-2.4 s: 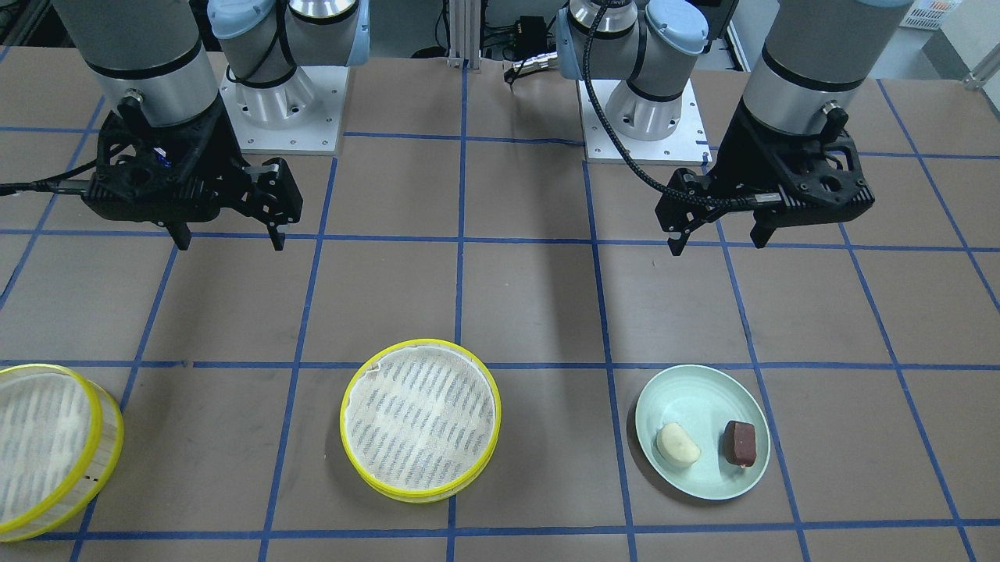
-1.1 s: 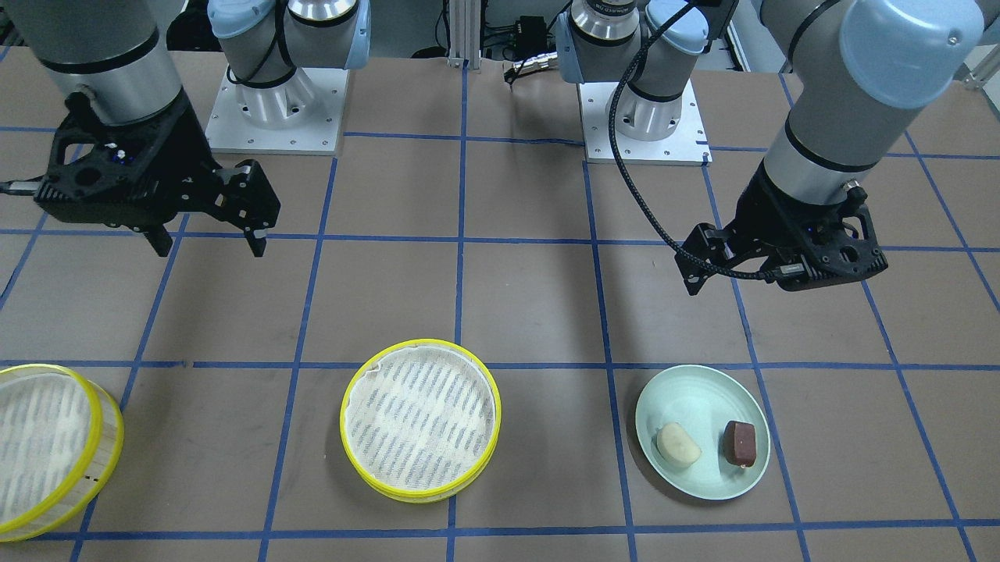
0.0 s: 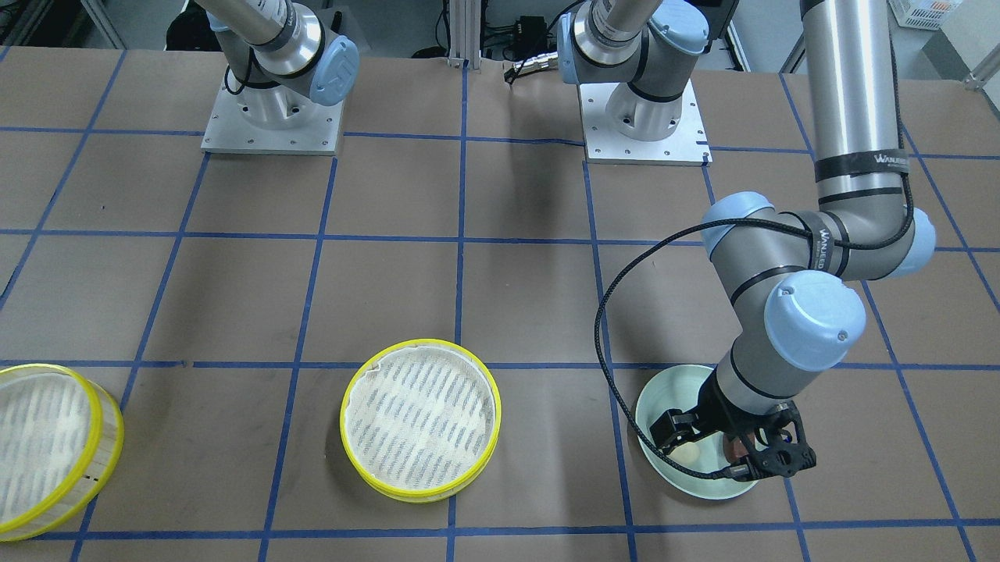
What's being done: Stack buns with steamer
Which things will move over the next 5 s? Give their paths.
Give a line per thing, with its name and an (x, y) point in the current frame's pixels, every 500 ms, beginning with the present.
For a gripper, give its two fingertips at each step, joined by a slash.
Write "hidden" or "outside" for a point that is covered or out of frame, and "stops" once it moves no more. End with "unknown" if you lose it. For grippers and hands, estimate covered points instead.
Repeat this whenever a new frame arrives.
white bun: (677, 445) (679, 441) (681, 439) hidden hidden hidden hidden (464, 428) stops
yellow-rimmed steamer tray: (36, 451) (36, 451) (36, 451) (35, 449) (33, 436) (31, 424) (51, 411) (84, 399) (170, 395) (278, 396) (375, 397)
robot's left gripper: (726, 436)/(668, 449) (707, 449)/(656, 461) (699, 456)/(679, 462) (681, 472)/(674, 475) (563, 474)/(558, 476) (483, 439)/(477, 441) (480, 420)/(470, 422) (502, 406)/(454, 419) (537, 407)/(483, 423) (692, 435)/(634, 446) (769, 440)/(708, 443)
robot's right gripper: outside outside outside outside outside outside outside outside (38, 377)/(31, 376) (176, 370)/(169, 368) (300, 371)/(294, 369)

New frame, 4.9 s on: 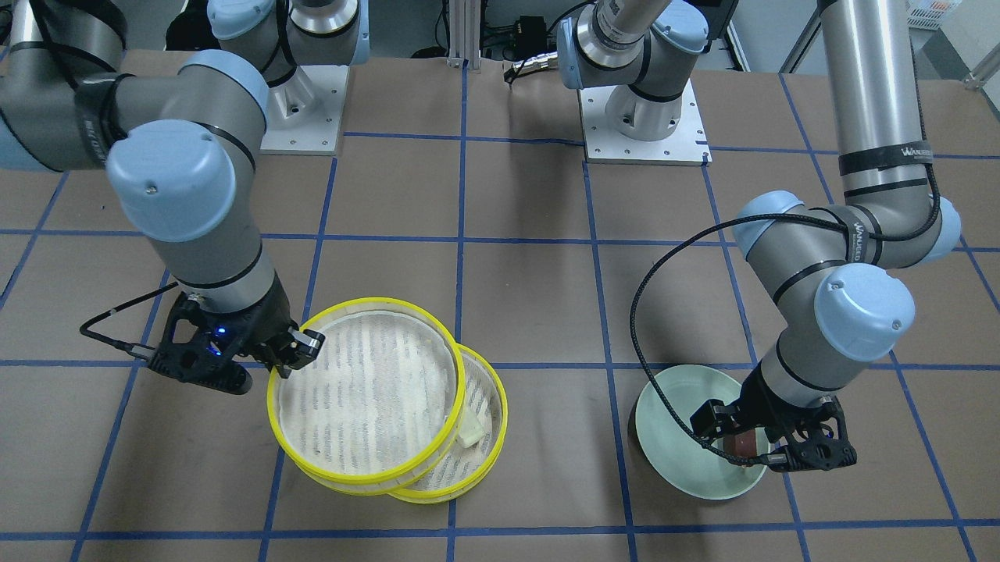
brown bun: (739, 443) (739, 443) (743, 447) (755, 460) (763, 470) (766, 475) (768, 480) (748, 479) (722, 477) (641, 453) (537, 418)
yellow-rimmed steamer tray: (367, 397) (412, 399) (421, 403) stops
robot's left gripper: (764, 440)/(703, 445) (772, 443)/(712, 438) (759, 445)/(710, 441) (744, 450)/(731, 449) (768, 467)/(758, 466) (772, 472)/(765, 472) (766, 472)/(759, 472) (738, 469)/(731, 470) (726, 469)/(719, 470) (642, 450)/(635, 452) (522, 407)/(515, 409)
robot's right gripper: (286, 369)/(280, 367) (339, 371)/(333, 369) (347, 373)/(341, 371) (349, 371)/(343, 369) (348, 379)/(343, 377) (349, 379)/(344, 377) (349, 378)/(344, 376) (351, 378)/(343, 375) (359, 383)/(333, 374) (343, 336)/(276, 319) (268, 223)/(190, 214)

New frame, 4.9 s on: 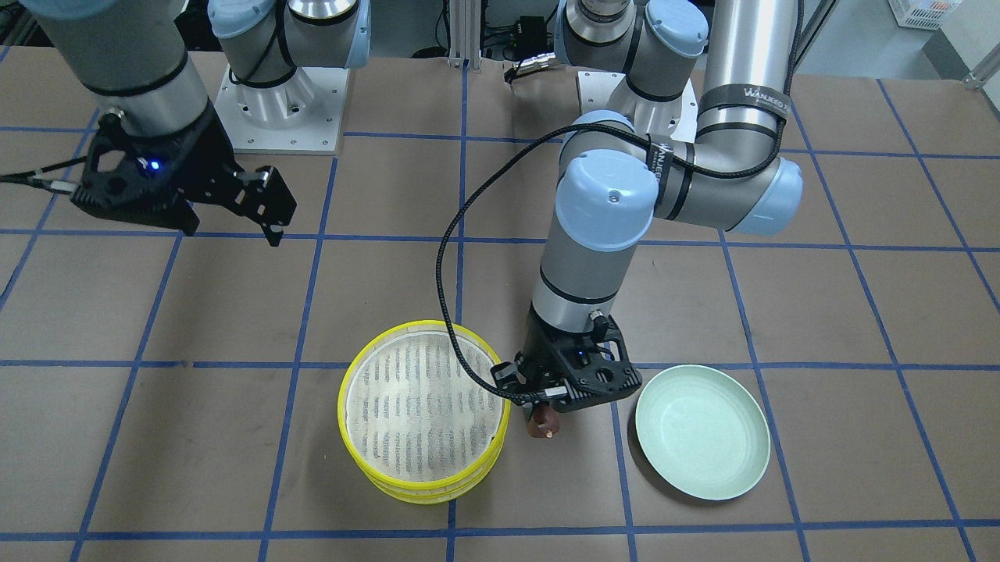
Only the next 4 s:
brown bun: (542, 420) (514, 410) (486, 401) (459, 391) stops
robot's left gripper: (540, 414)/(533, 416) (488, 391)/(482, 393) (486, 382)/(472, 386) (505, 369)/(455, 386) (560, 372)/(501, 390) (707, 358)/(643, 369) (781, 276)/(710, 285) (765, 238)/(693, 244) (757, 238)/(685, 243)
robot's right gripper: (276, 241)/(200, 231) (263, 198)/(182, 194) (261, 225)/(177, 222) (264, 229)/(178, 227) (281, 225)/(194, 224) stops

